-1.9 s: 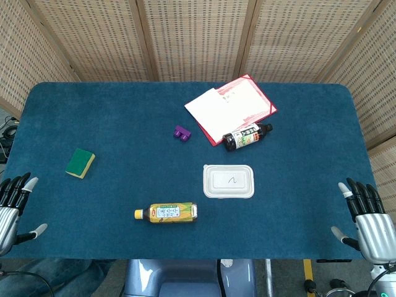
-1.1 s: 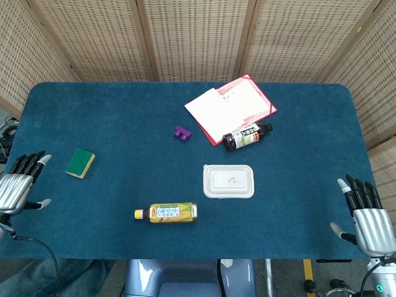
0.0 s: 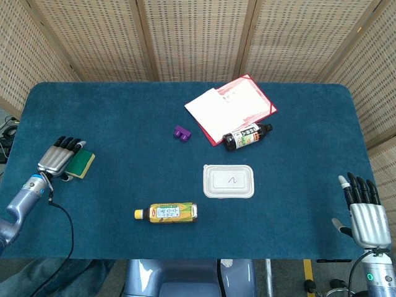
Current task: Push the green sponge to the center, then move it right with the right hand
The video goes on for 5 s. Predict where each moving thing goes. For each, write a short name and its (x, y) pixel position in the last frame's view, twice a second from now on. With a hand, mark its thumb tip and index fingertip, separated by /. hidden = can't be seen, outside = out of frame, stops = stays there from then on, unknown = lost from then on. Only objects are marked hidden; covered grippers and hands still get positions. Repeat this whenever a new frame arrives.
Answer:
green and yellow sponge: (80, 163) (80, 165) (83, 162) (123, 161) (156, 167) (162, 168) stops
left robot hand: (72, 178)/(85, 142) (74, 178)/(84, 150) (78, 175)/(85, 148) (116, 172)/(126, 145) (148, 179)/(161, 152) (153, 177)/(168, 142) (90, 169)/(88, 125) (50, 193)/(37, 146) (44, 202)/(32, 155) stops
right robot hand: (332, 219)/(340, 176) (333, 219)/(340, 176) (333, 220)/(340, 177) (336, 218)/(345, 175) (341, 218)/(352, 174) (343, 217)/(354, 174) (339, 219)/(348, 175) (325, 213)/(327, 170) (275, 195)/(258, 162) (211, 179)/(195, 161) (171, 174)/(155, 161)

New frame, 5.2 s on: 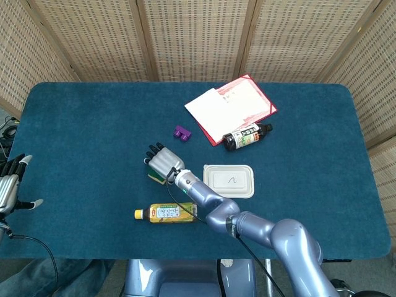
green and yellow sponge: (162, 168) (162, 168) (165, 171) (171, 164) (222, 157) (273, 160) (283, 174) (280, 177) stops
left robot hand: (43, 200)/(32, 155) (43, 200)/(33, 155) (44, 200)/(33, 155) (46, 201)/(36, 156) (51, 203)/(43, 157) (55, 205)/(50, 159) stops
right robot hand: (161, 174)/(145, 161) (162, 176)/(147, 164) (165, 178)/(142, 158) (173, 173)/(156, 158) (222, 167)/(209, 147) (270, 171)/(262, 147) (280, 184)/(272, 163) (277, 187)/(268, 167) (274, 189)/(265, 167) (272, 188)/(260, 160) (273, 187)/(263, 151)

